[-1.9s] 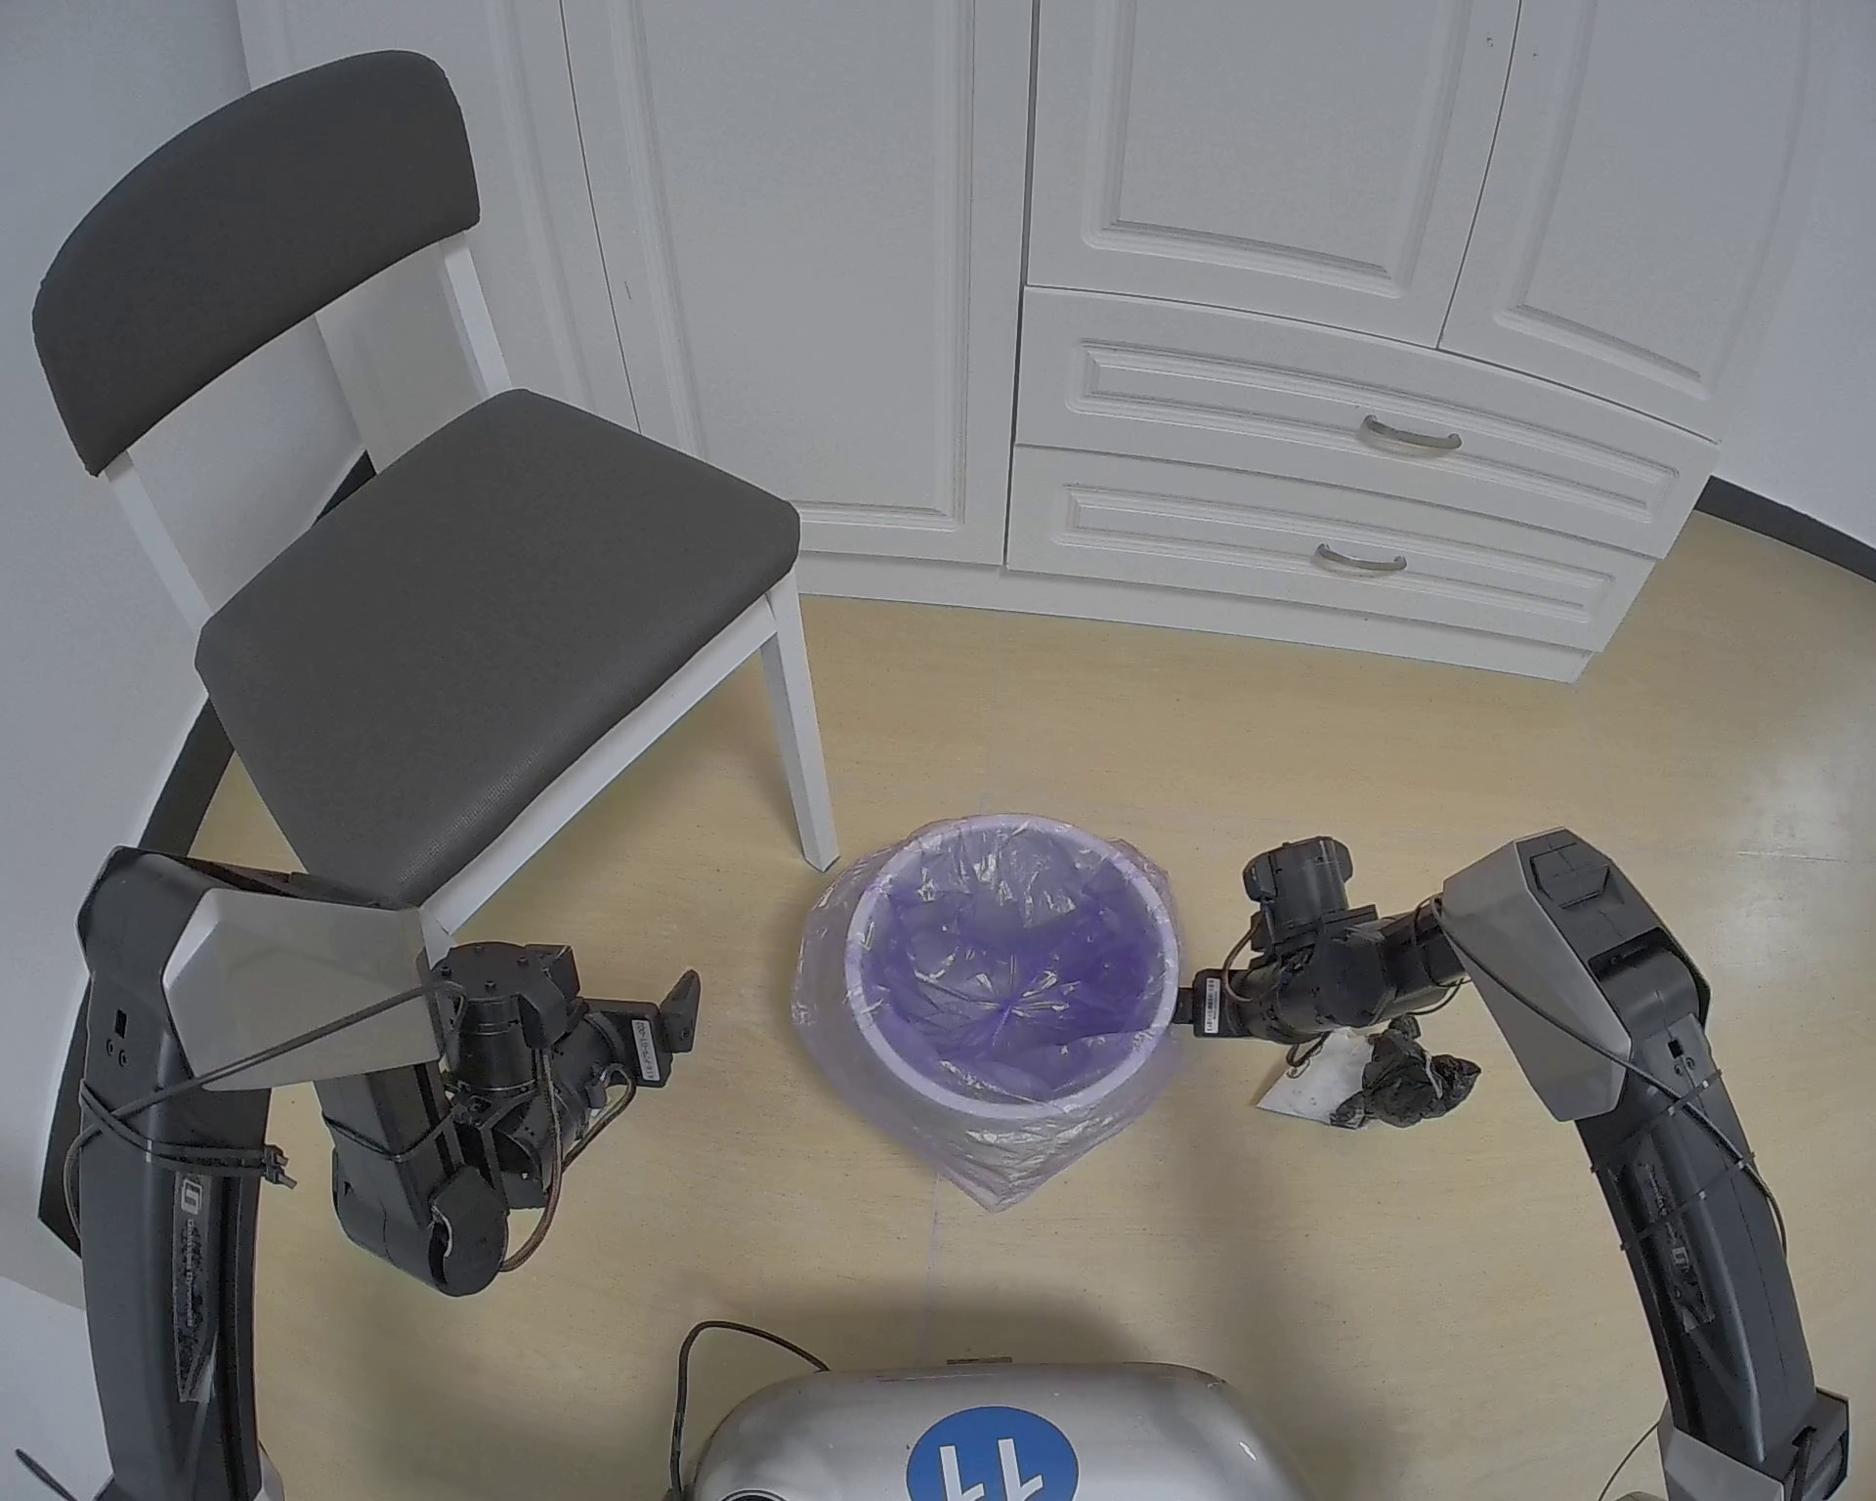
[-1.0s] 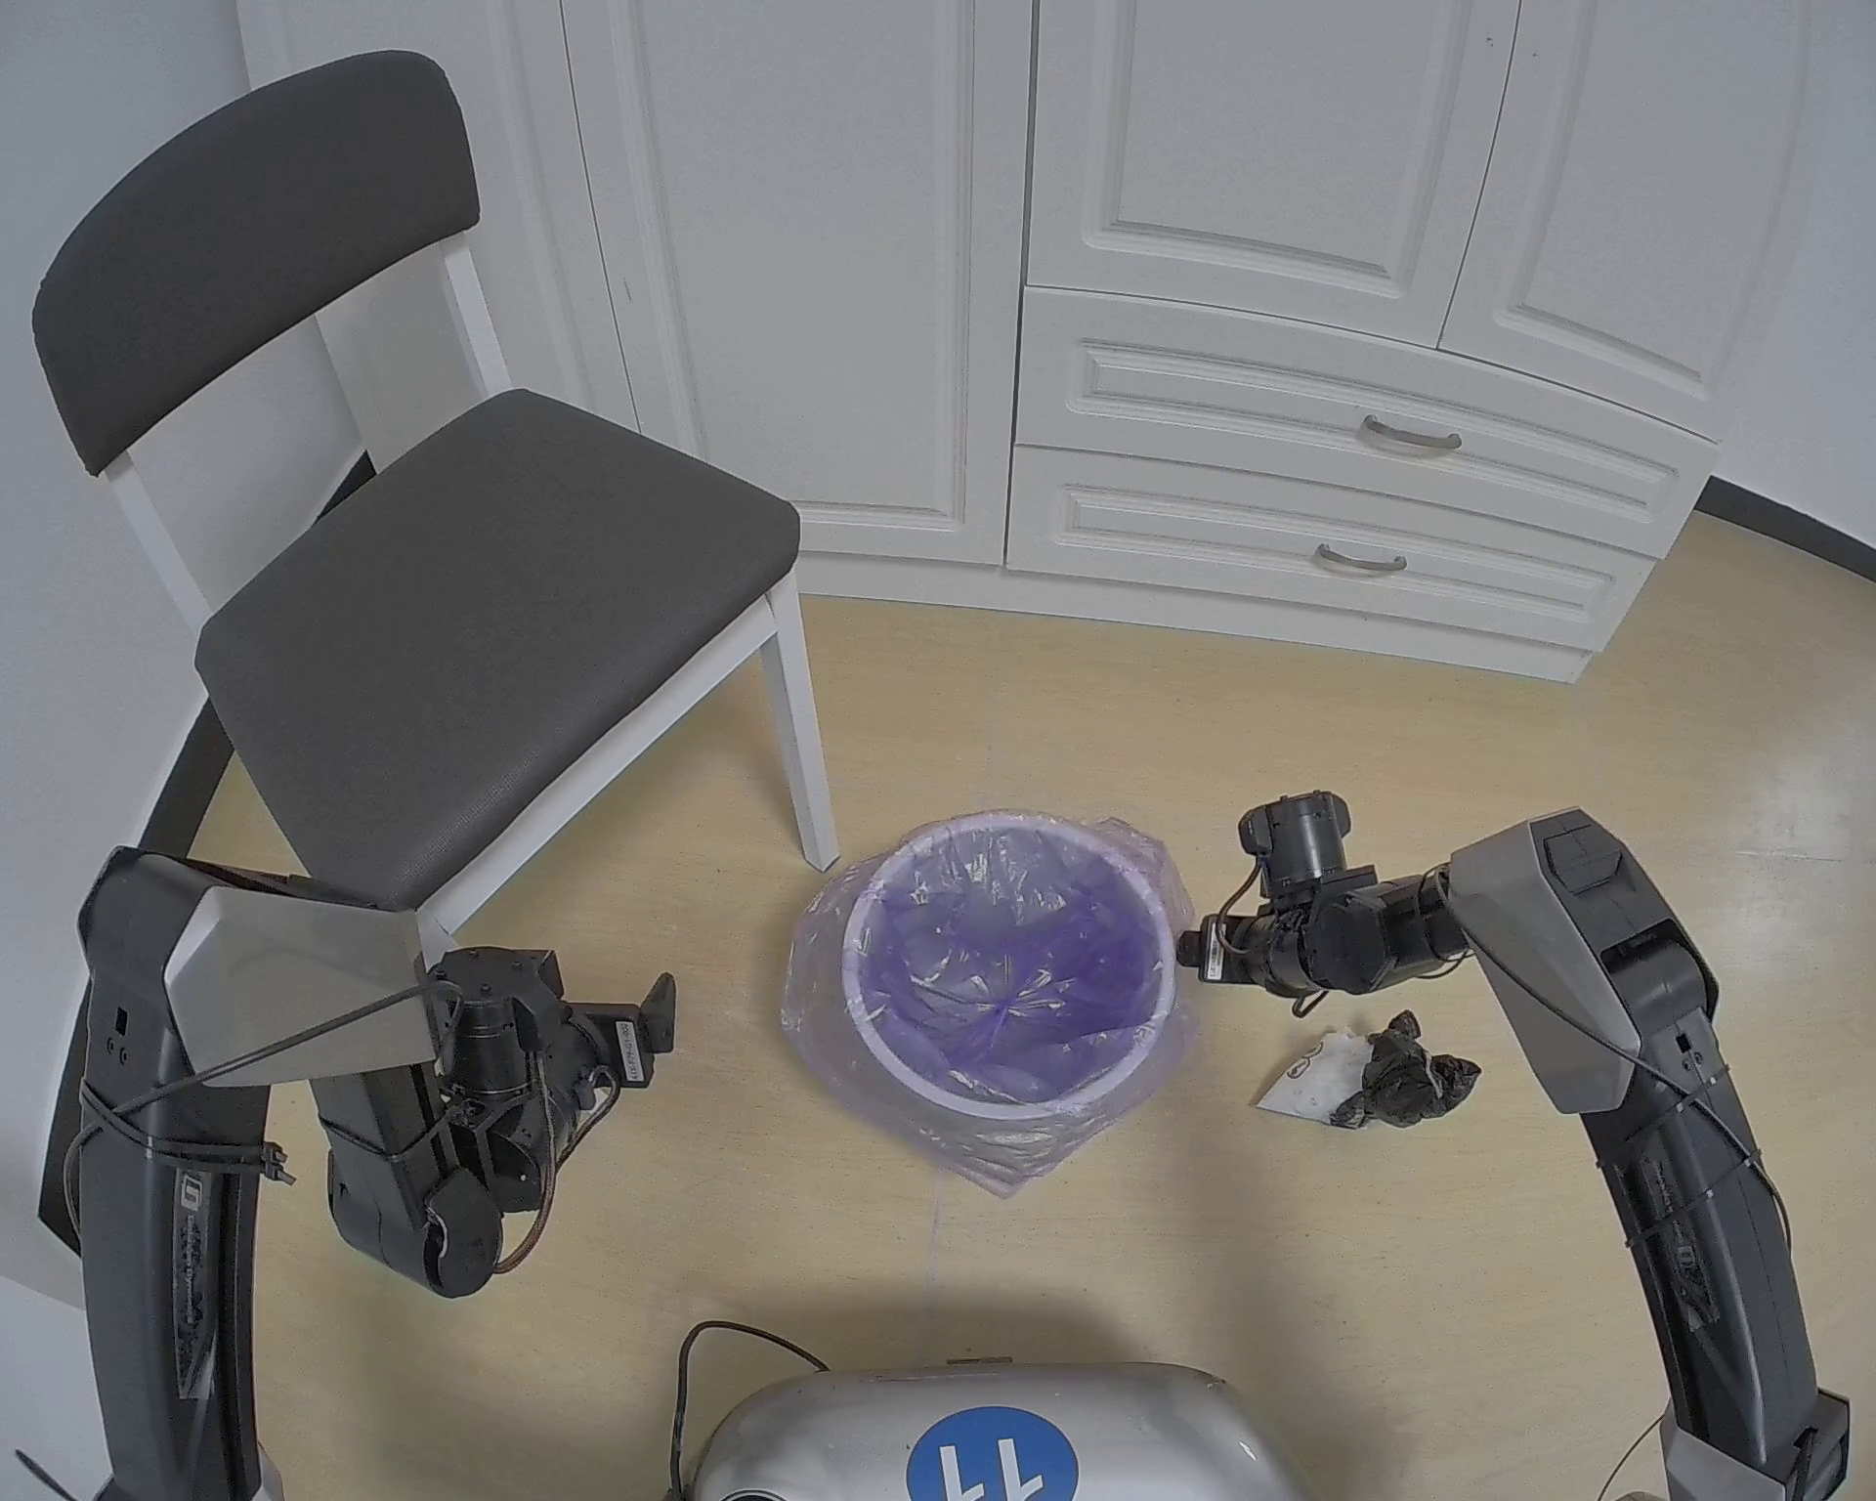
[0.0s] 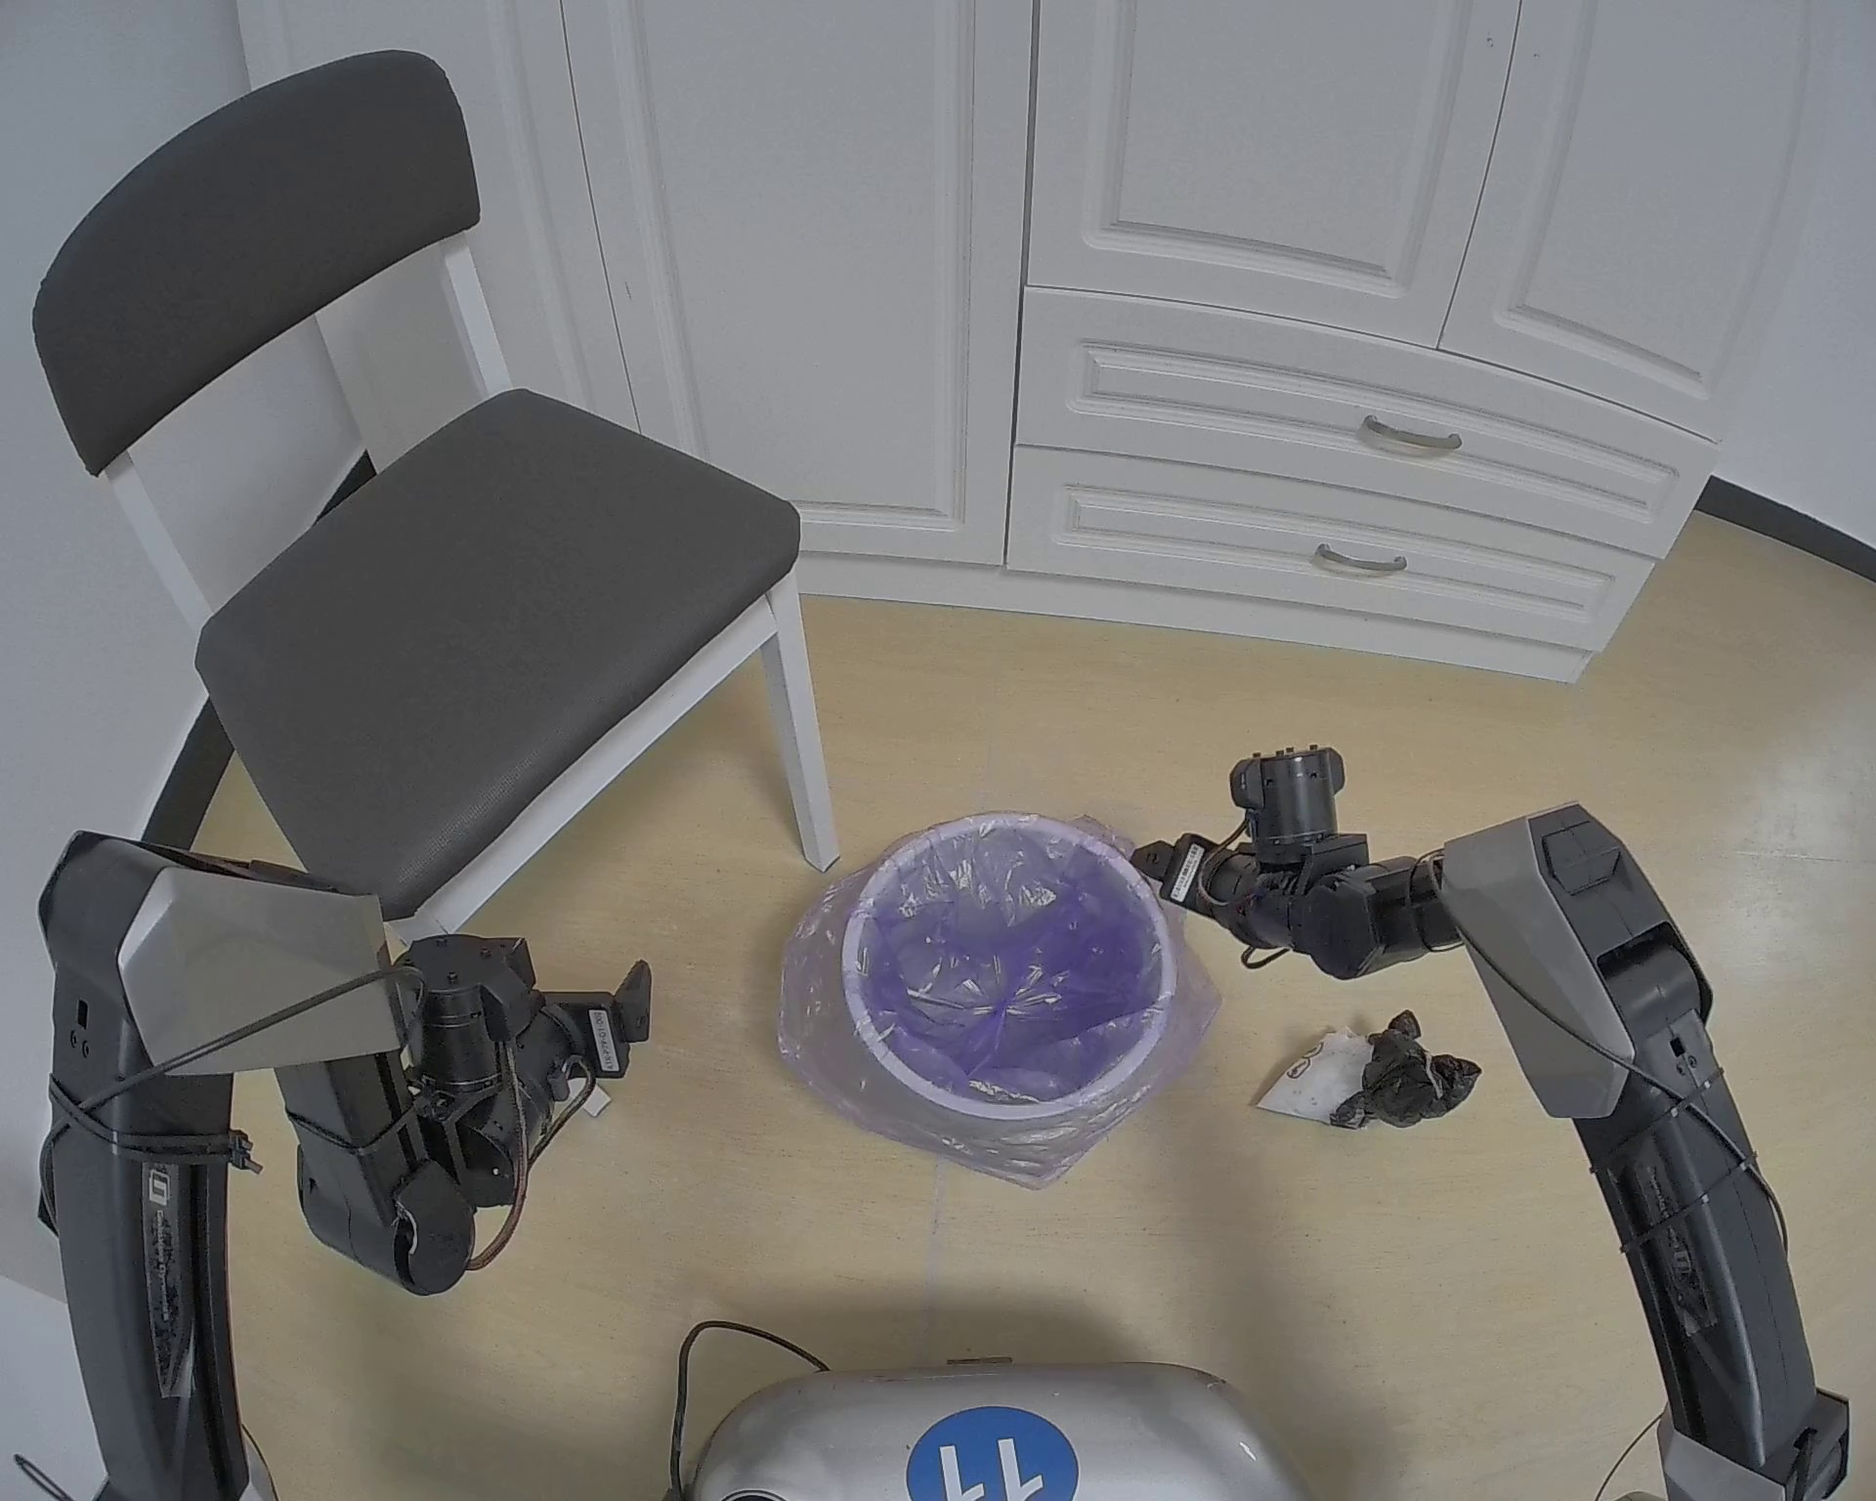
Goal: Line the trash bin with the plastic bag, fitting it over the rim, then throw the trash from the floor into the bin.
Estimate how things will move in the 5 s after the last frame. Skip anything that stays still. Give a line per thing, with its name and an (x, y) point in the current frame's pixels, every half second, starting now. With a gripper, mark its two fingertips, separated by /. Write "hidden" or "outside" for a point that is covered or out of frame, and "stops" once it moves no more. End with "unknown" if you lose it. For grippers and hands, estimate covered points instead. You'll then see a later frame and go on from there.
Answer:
robot's left gripper: (510, 971)/(640, 969) (516, 978)/(645, 976) (579, 944)/(708, 943) (659, 912)/(779, 912) (701, 930)/(813, 938) (721, 947)/(827, 967) (693, 943)/(801, 956) (648, 983)/(763, 999) (687, 1008)/(800, 1051) (740, 943)/(846, 983) (752, 952)/(851, 990)
robot's right gripper: (1149, 860)/(1242, 901) (1129, 949)/(1226, 977) (1164, 875)/(1260, 913) (1269, 847)/(1372, 878) (1307, 815)/(1418, 833) (1321, 809)/(1431, 824) (1334, 828)/(1446, 835) (1366, 839)/(1482, 830) (1383, 854)/(1500, 833) (1392, 865)/(1507, 842) (1388, 889)/(1500, 863)

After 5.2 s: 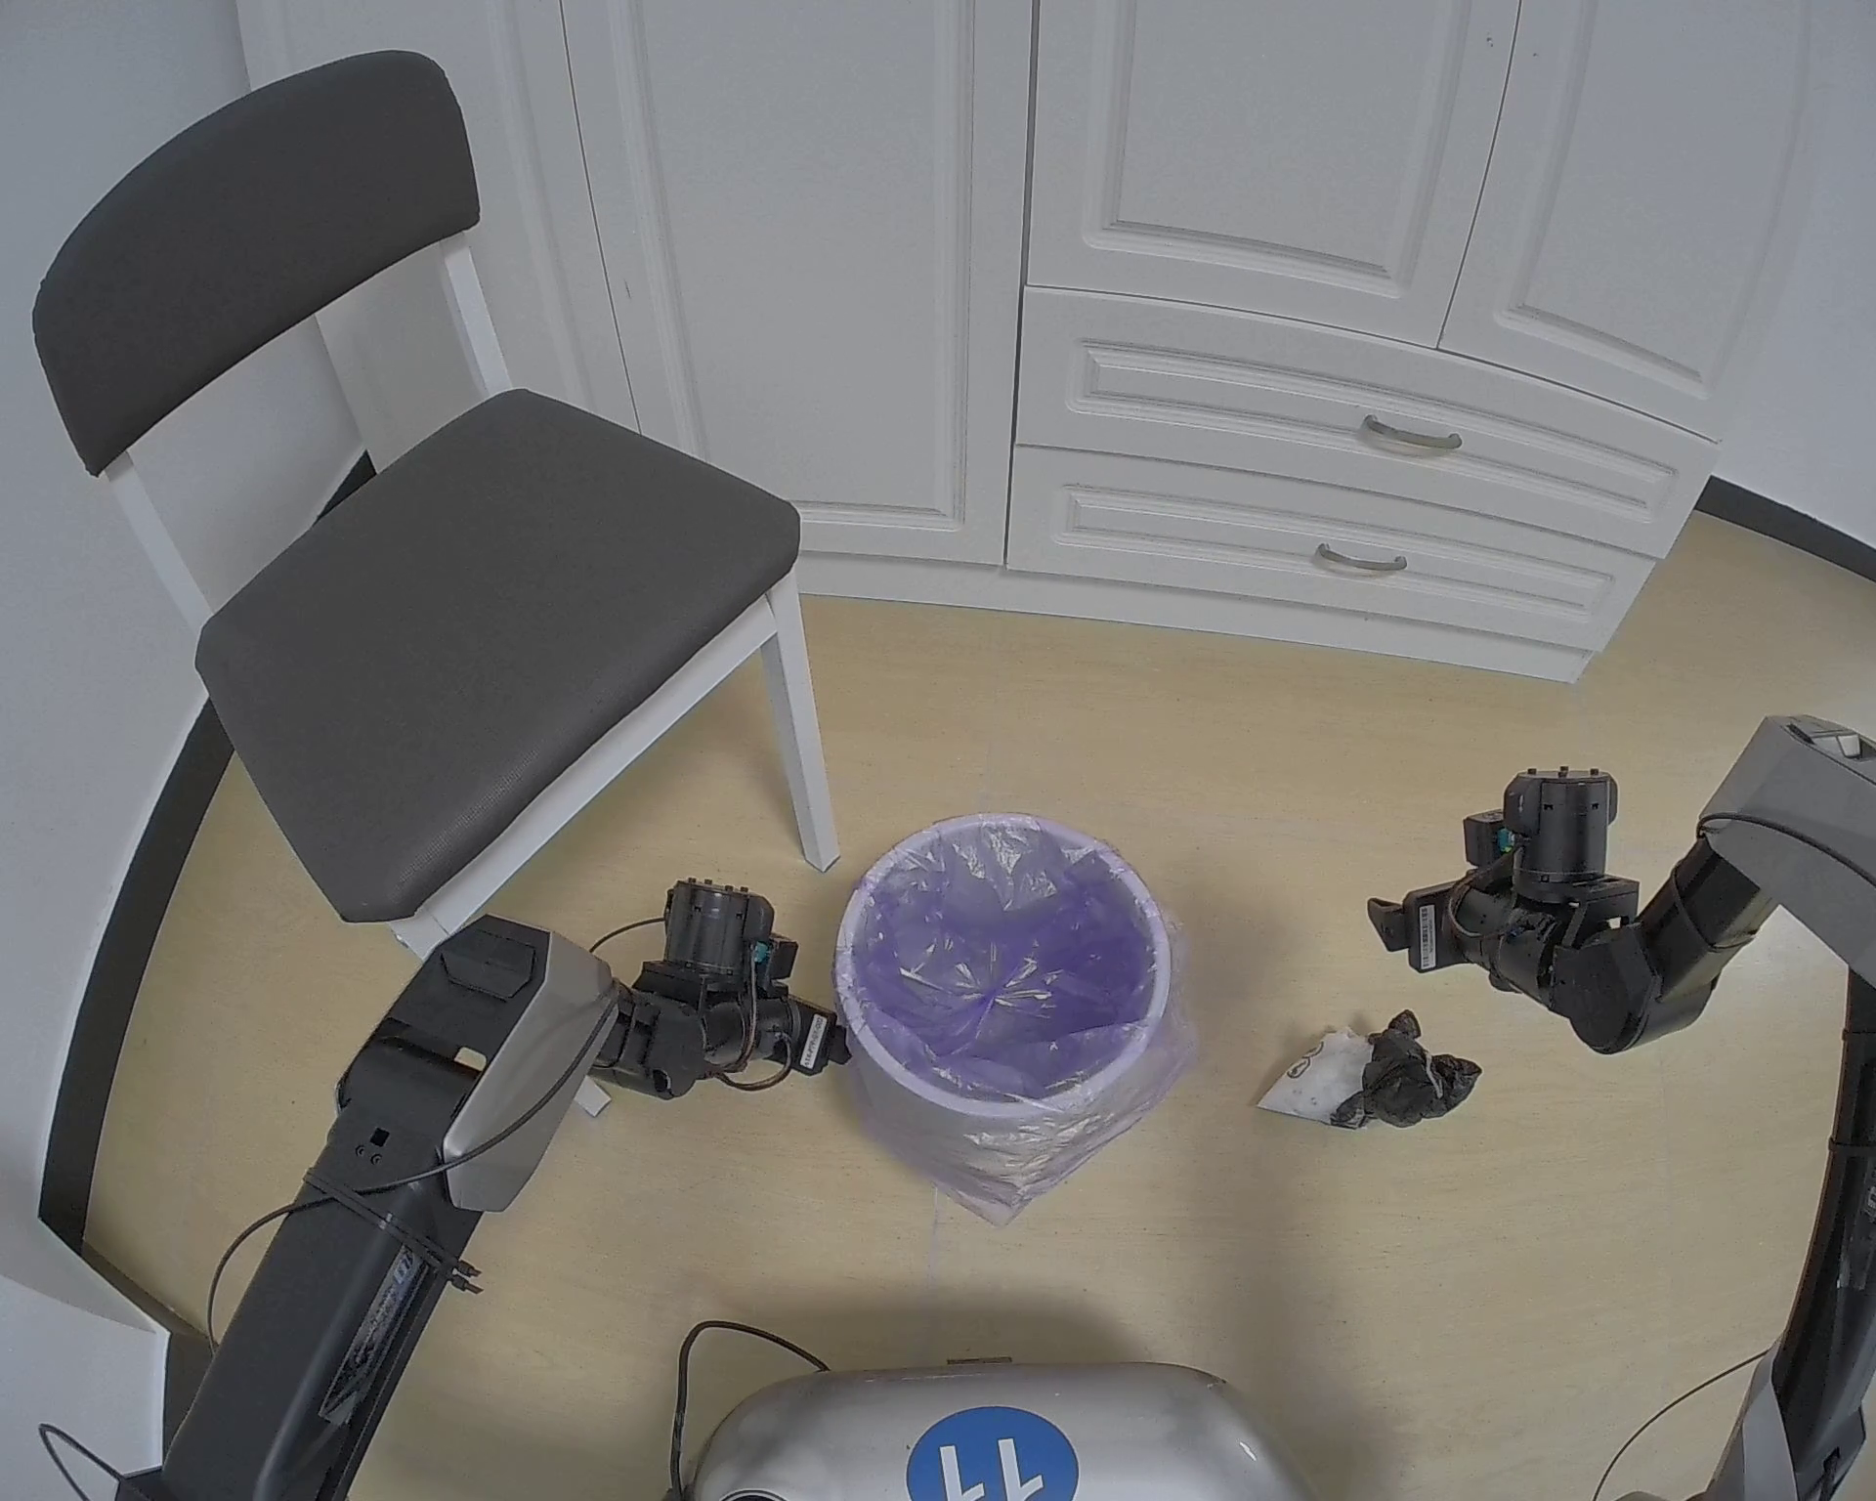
crumpled black and white trash: (1372, 1076) (1372, 1076) (1372, 1076) (1372, 1076) (1372, 1076) (1372, 1076) (1372, 1076) (1370, 1077) (1367, 1073) (1375, 1035) (1397, 941)
robot's left gripper: (768, 990)/(863, 1029) (752, 965)/(849, 1001) (690, 998)/(797, 1032) (611, 1013)/(741, 1049) (515, 941)/(662, 967) (479, 926)/(628, 952) (491, 918)/(644, 949) (506, 921)/(662, 958) (506, 924)/(662, 960) (506, 922)/(662, 960) (484, 882)/(643, 924)
robot's right gripper: (1380, 905)/(1490, 879) (1371, 928)/(1478, 901) (1400, 931)/(1505, 908) (1436, 973)/(1537, 968) (1390, 1002)/(1486, 1025) (1364, 1025)/(1458, 1048) (1360, 1022)/(1454, 1042) (1356, 1048)/(1450, 1064) (1403, 1067)/(1411, 1068) (1419, 1029)/(1424, 1030) (1448, 928)/(1454, 929)

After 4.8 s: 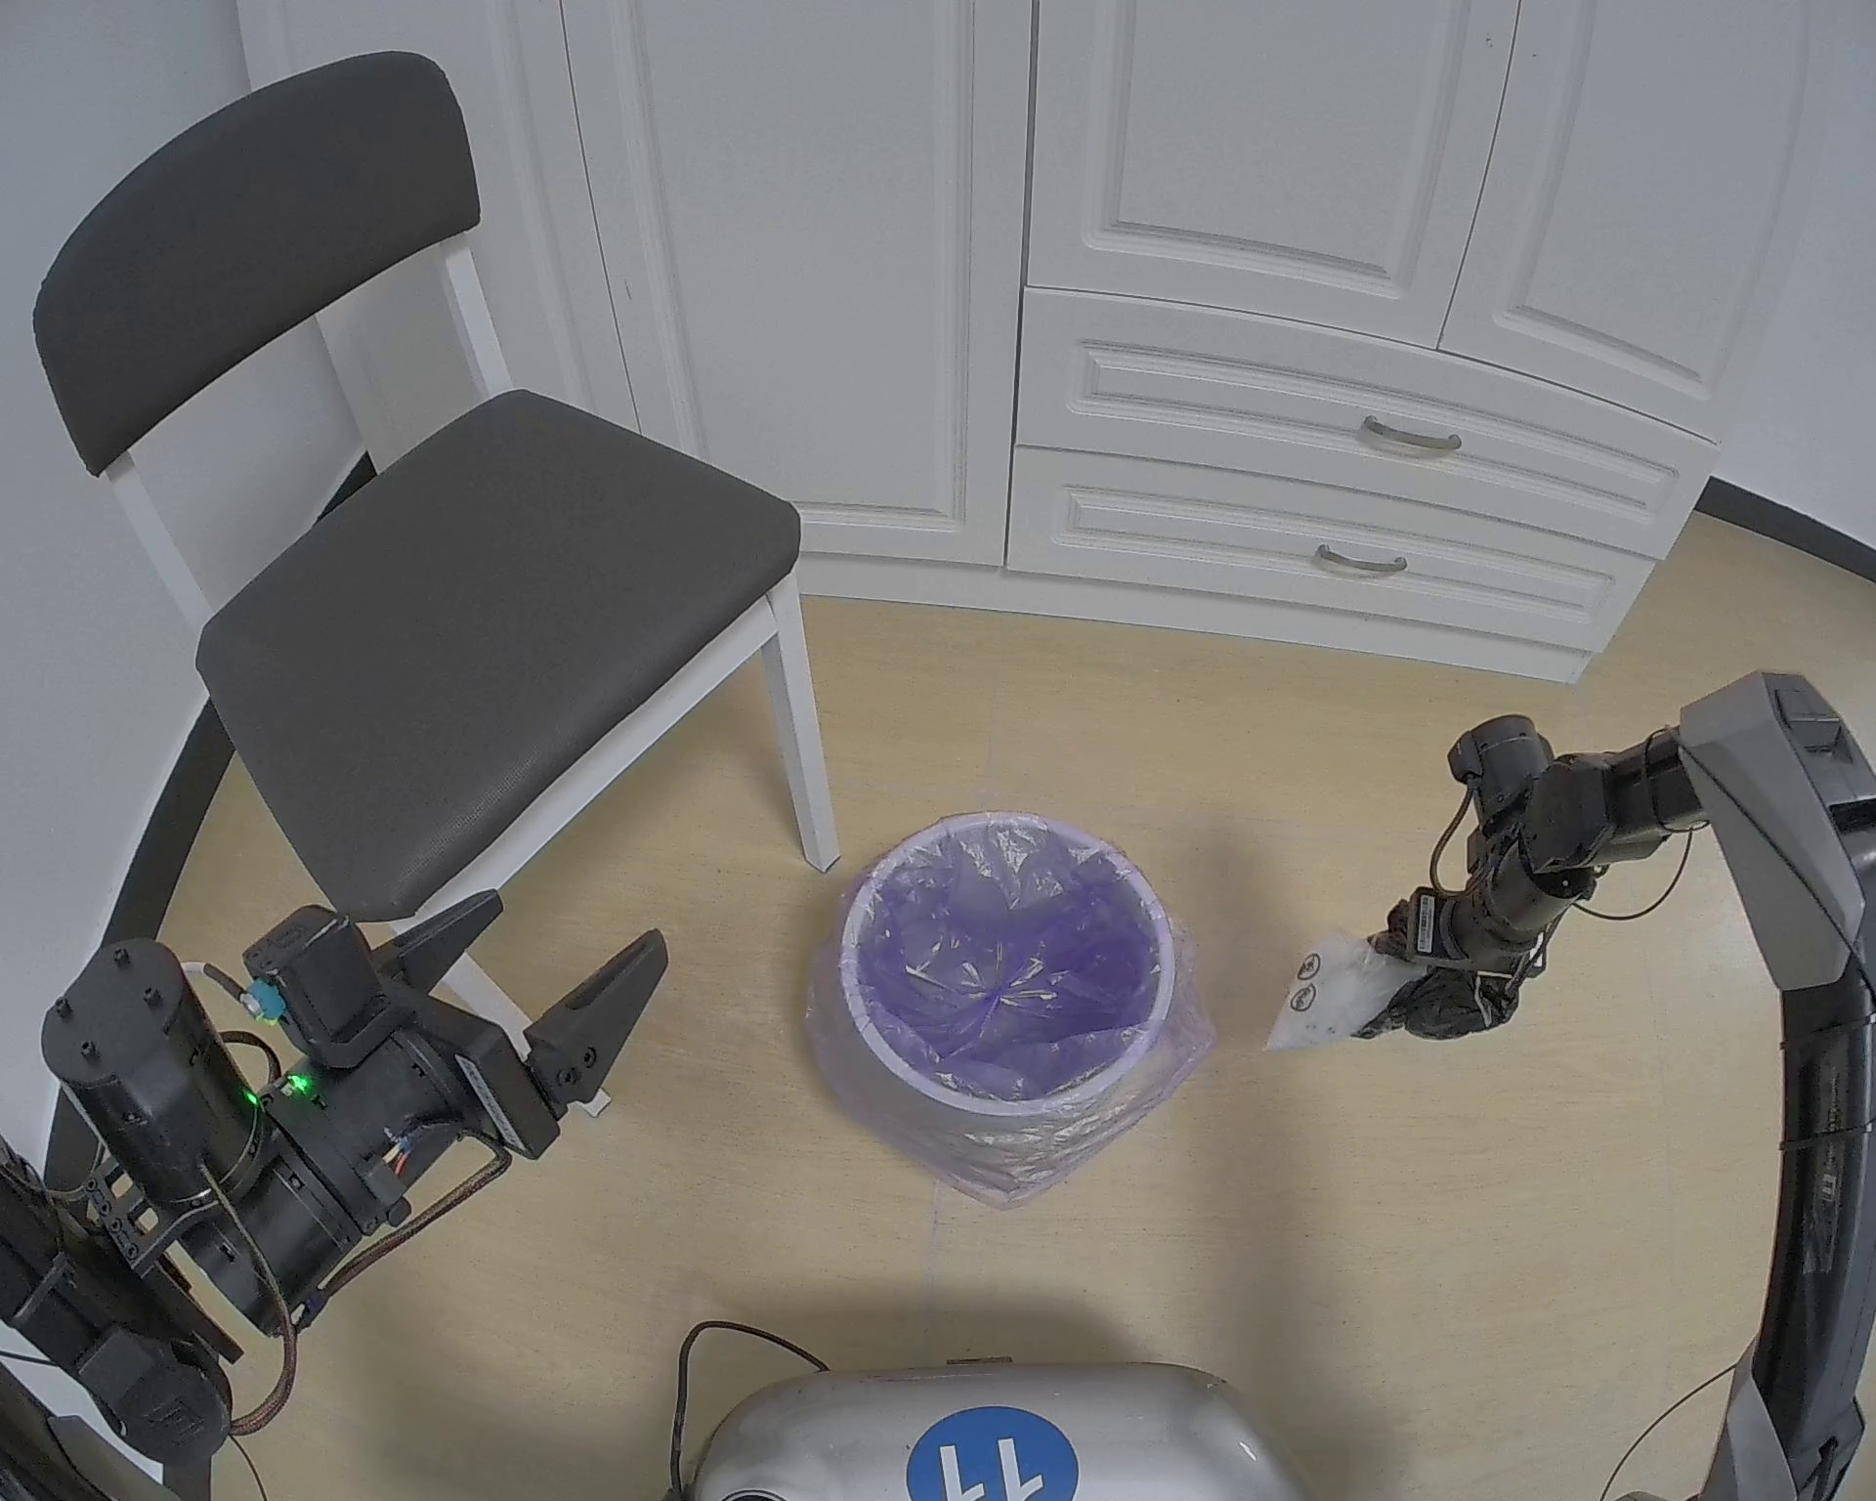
crumpled black and white trash: (1392, 991) (1403, 865) (1413, 740) (1385, 658) (1205, 754) (1075, 825) (1041, 862) (1035, 906) (1028, 938) (1045, 911) (1005, 957)
robot's left gripper: (495, 903)/(652, 941) (458, 843)/(622, 897) (404, 781)/(571, 845) (294, 687)/(452, 752) (279, 665)/(435, 728) (284, 669)/(439, 732) (285, 673)/(441, 735) (300, 692)/(461, 757) (310, 705)/(473, 773) stops
robot's right gripper: (1437, 972)/(1443, 972) (1467, 831)/(1474, 831) (1505, 687)/(1512, 685) (1427, 640)/(1432, 633) (1195, 791)/(1195, 781) (1073, 800)/(1071, 791) (1058, 836)/(1056, 828) (1046, 888)/(1044, 881) (1032, 929)/(1030, 922) (1060, 855)/(1058, 849) (1016, 943)/(1014, 936)

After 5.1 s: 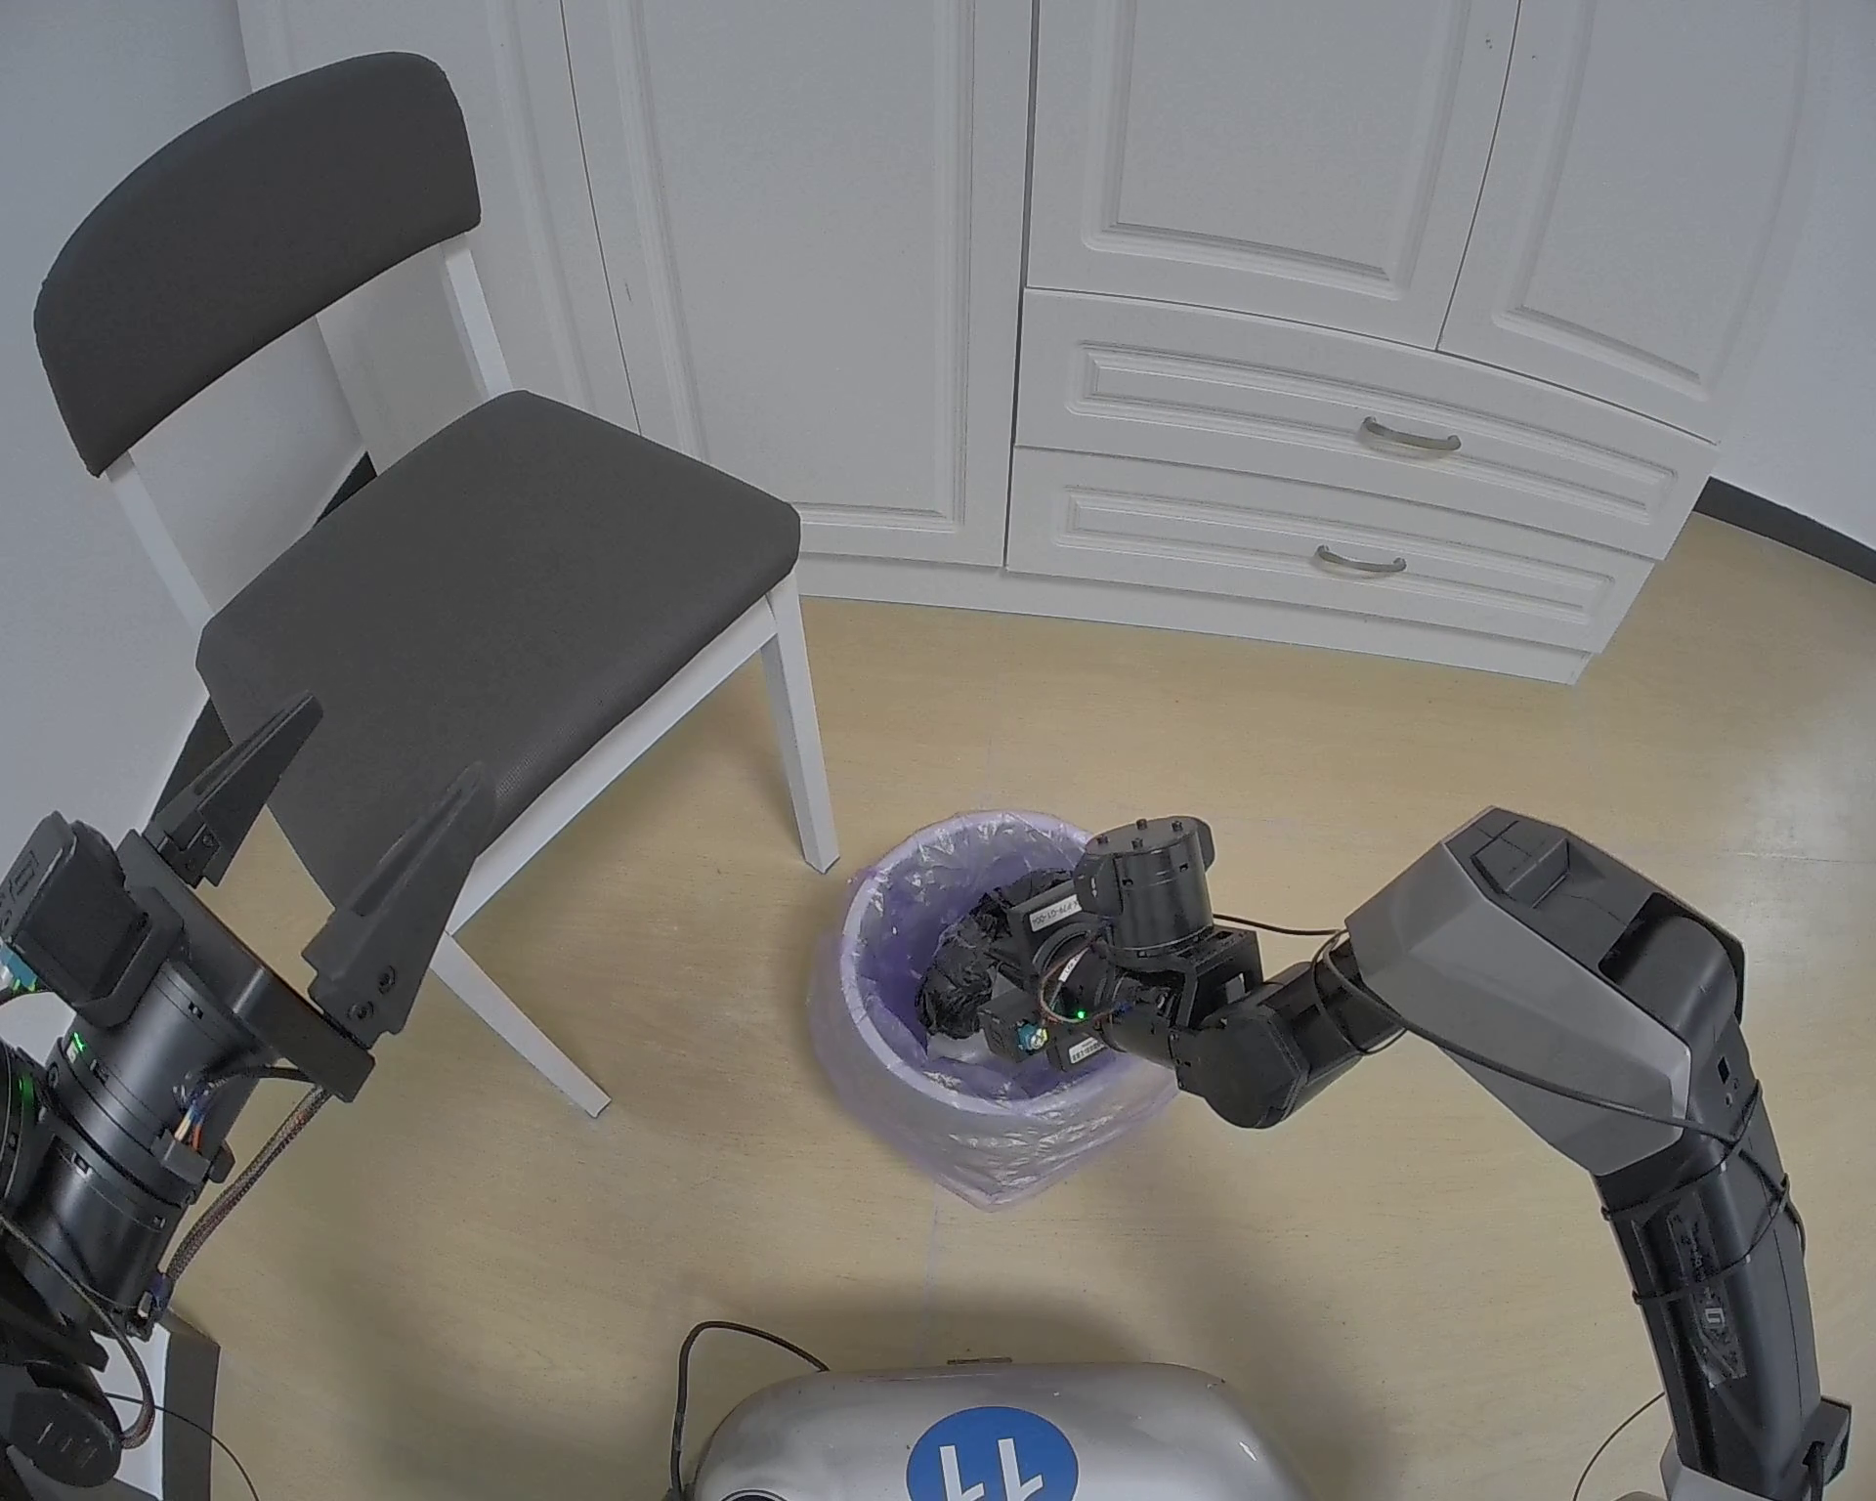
robot's left gripper: (312, 709)/(475, 778) (311, 707)/(475, 776) (310, 708)/(474, 777) (310, 707)/(474, 776) (309, 706)/(472, 775) (305, 703)/(468, 771) (382, 811)/(553, 899) (625, 1045)/(776, 1131) (757, 1062)/(878, 1142) (771, 1002)/(883, 1068) (775, 1005)/(879, 1066)
robot's right gripper: (1002, 957)/(1000, 950) (1015, 959)/(1013, 952) (1020, 974)/(1017, 967) (1004, 980)/(1002, 974) (986, 1005)/(957, 910) (989, 994)/(953, 871) (991, 947)/(1009, 805) (1188, 731)/(1308, 596) (1490, 702)/(1626, 603) (1548, 711)/(1677, 623) (1536, 750)/(1663, 659)

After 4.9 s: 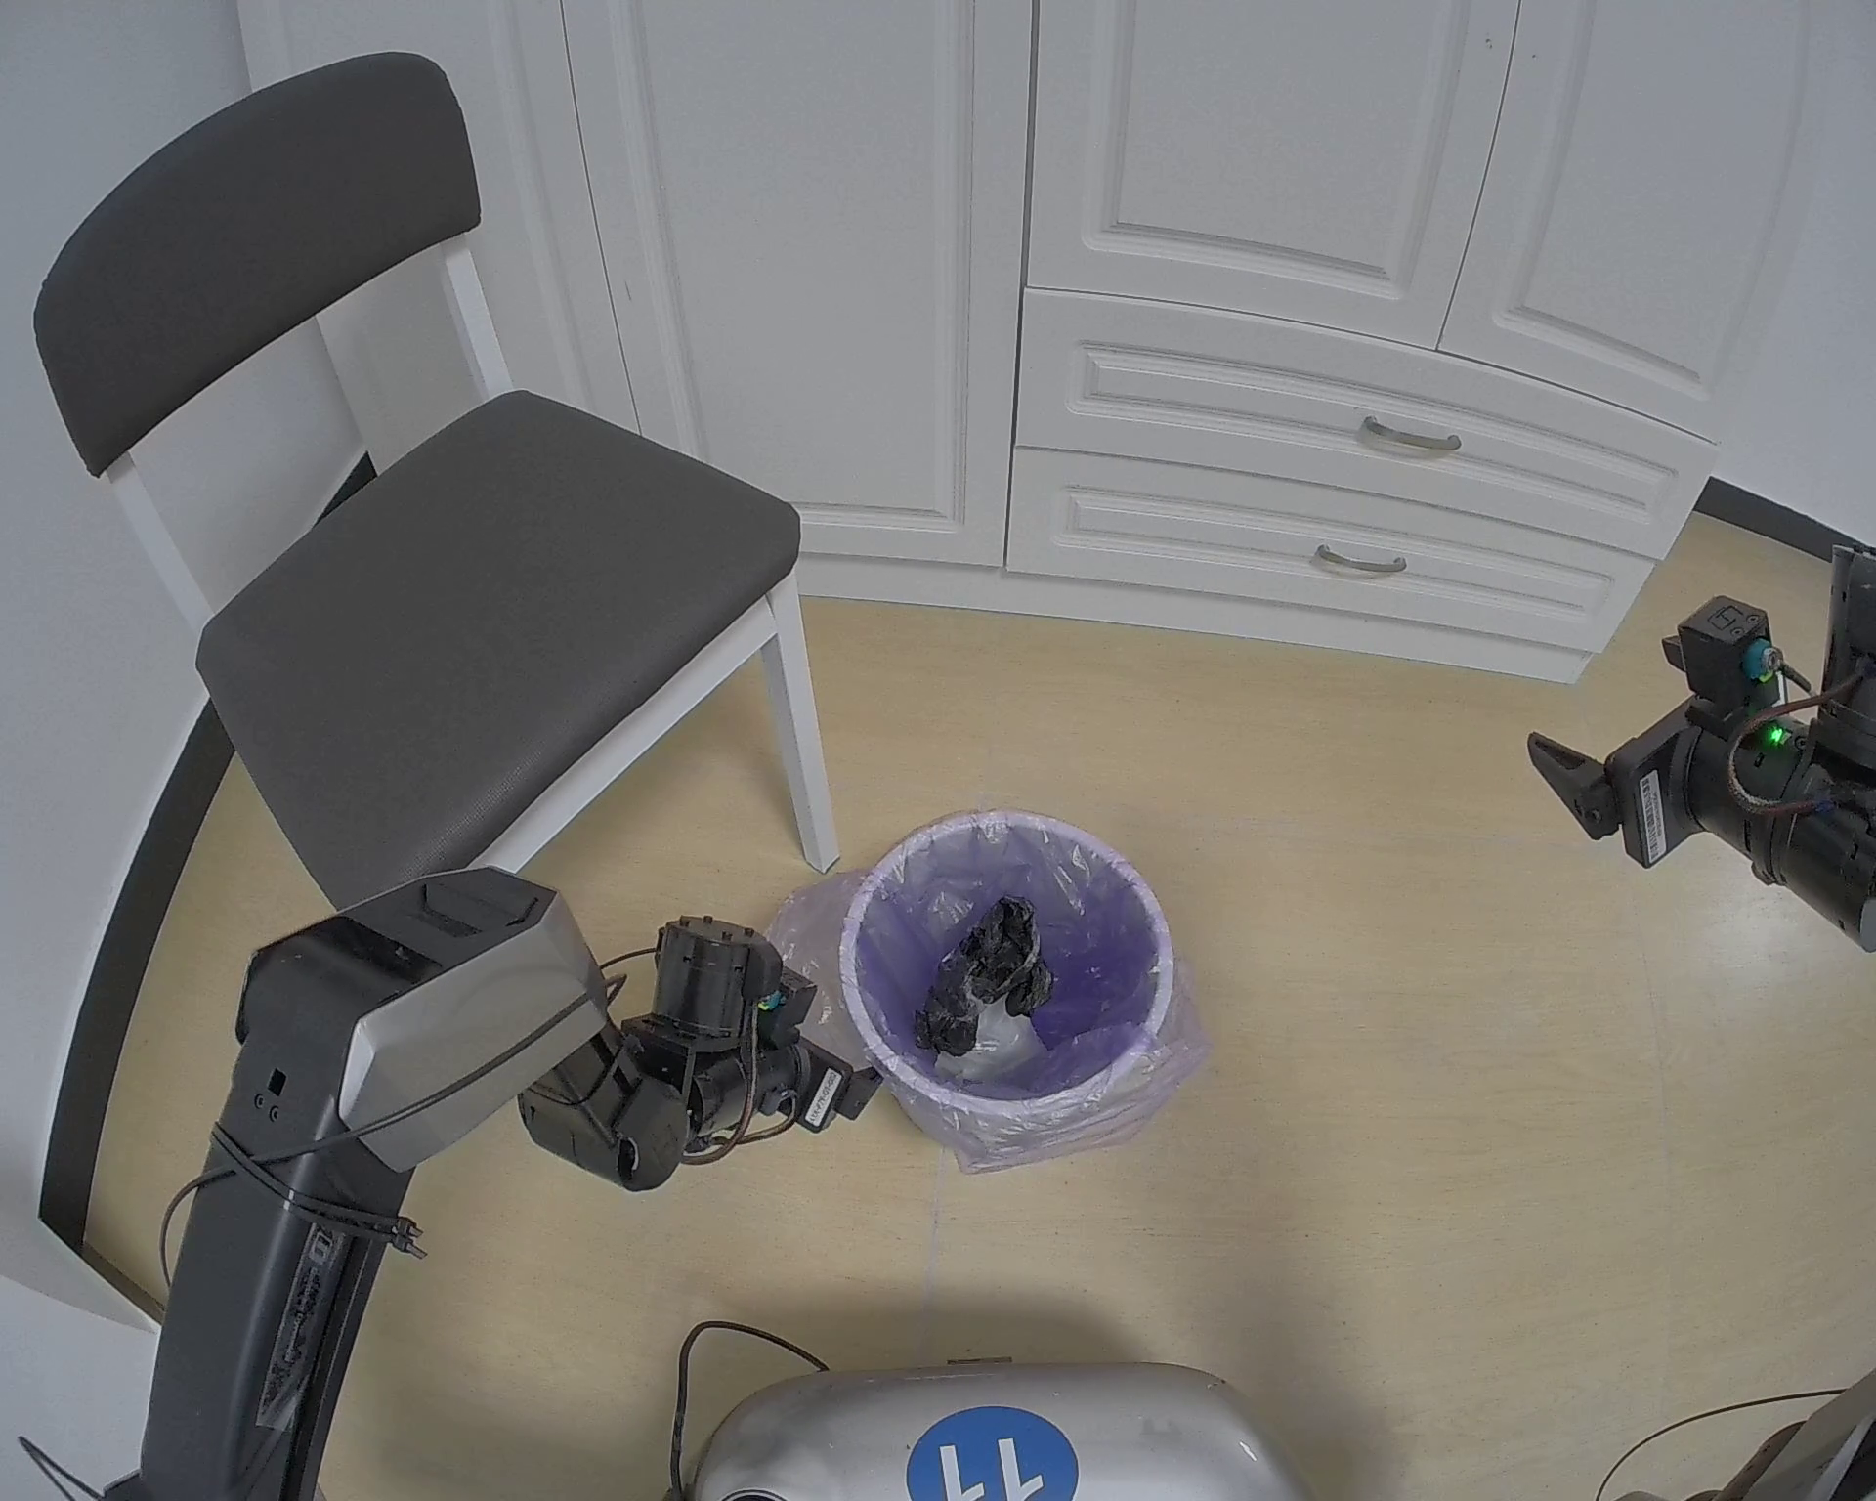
crumpled black and white trash: (985, 991) (988, 979) (988, 979) (988, 979) (988, 979) (987, 975) (986, 964) stops
robot's left gripper: (773, 1008)/(877, 1070) (772, 996)/(872, 1060) (753, 1026)/(822, 1122) (807, 995)/(875, 1093) (852, 1009)/(879, 1047) (835, 1020)/(839, 1025) (835, 994)/(838, 998) (858, 1022)/(862, 1026) (863, 1047)/(878, 1065) (813, 1005)/(876, 1080) (745, 1037)/(810, 1123)
robot's right gripper: (1540, 742)/(1667, 652) (1512, 776)/(1638, 679) (1508, 825)/(1634, 718) (1519, 845)/(1645, 734) (1522, 853)/(1648, 741) (1519, 866)/(1644, 752) (1508, 904)/(1631, 786) (1500, 949)/(1619, 830) (1507, 954)/(1625, 834) (1519, 950)/(1638, 829) (1553, 962)/(1675, 841)

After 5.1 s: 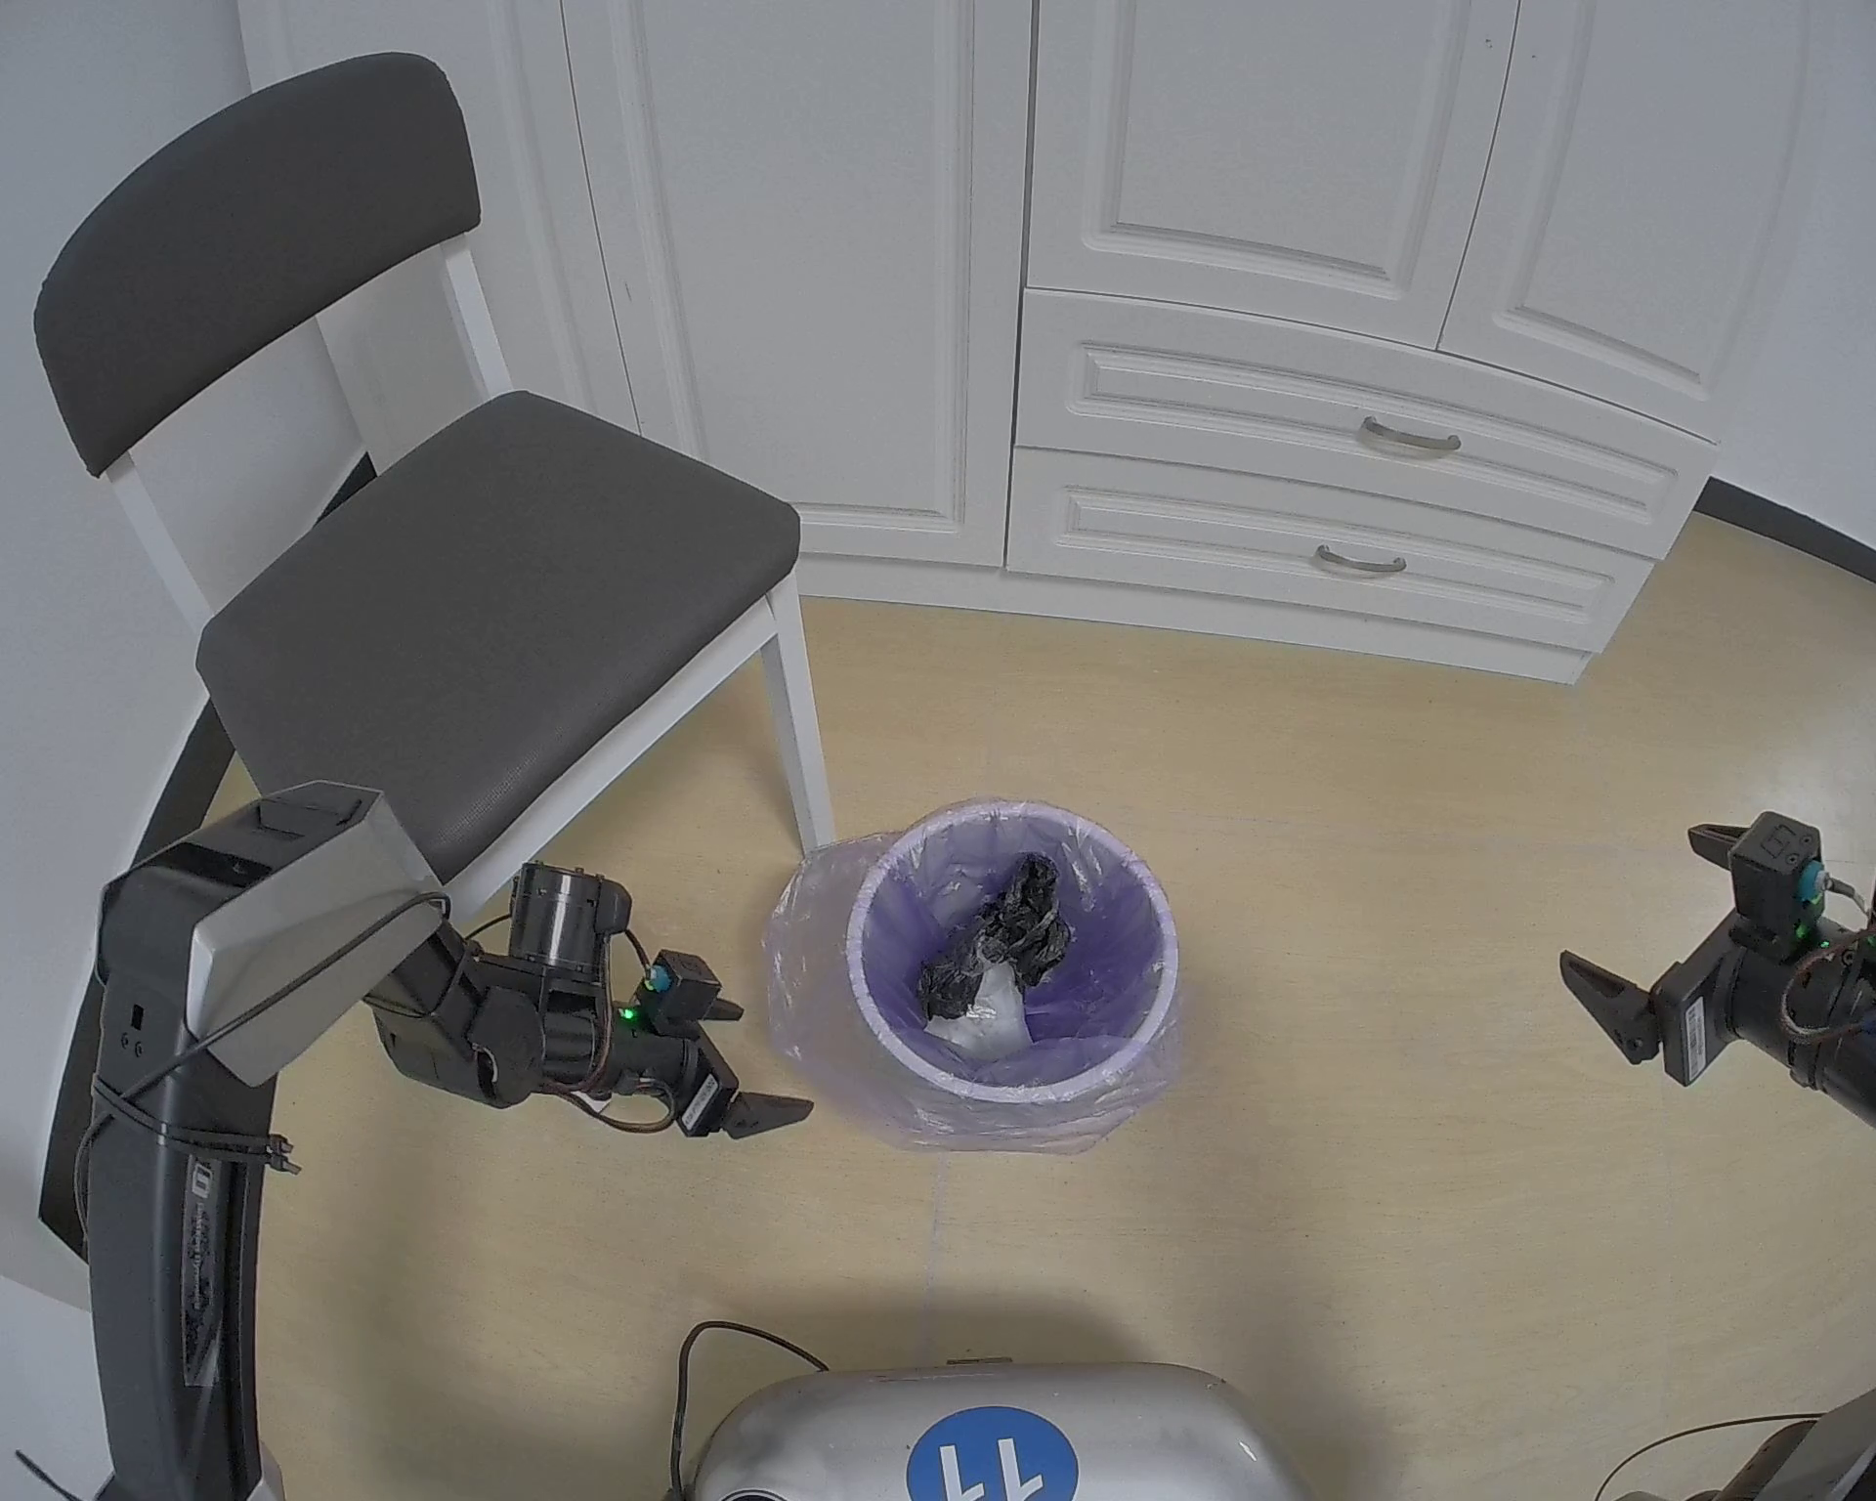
translucent purple plastic bag: (982, 976) (982, 976) (998, 979) (1013, 982) (1029, 985) (1018, 985) stops
robot's left gripper: (738, 1013)/(806, 1103) (686, 874)/(778, 947) (726, 877)/(821, 940) (775, 939)/(863, 1003) (771, 962)/(858, 1025) (735, 950)/(830, 1013) (687, 930)/(793, 995) (682, 864)/(816, 939) (565, 746)/(744, 816) (182, 666)/(347, 674) outside
robot's right gripper: (1572, 959)/(1694, 841) (1627, 950)/(1752, 862) (1636, 952)/(1758, 880) (1632, 988)/(1749, 910) (1625, 1005)/(1741, 922) (1629, 1004)/(1745, 920) (1662, 983)/(1775, 900) (1690, 965)/(1804, 881) (1761, 895)/(1874, 855) outside outside

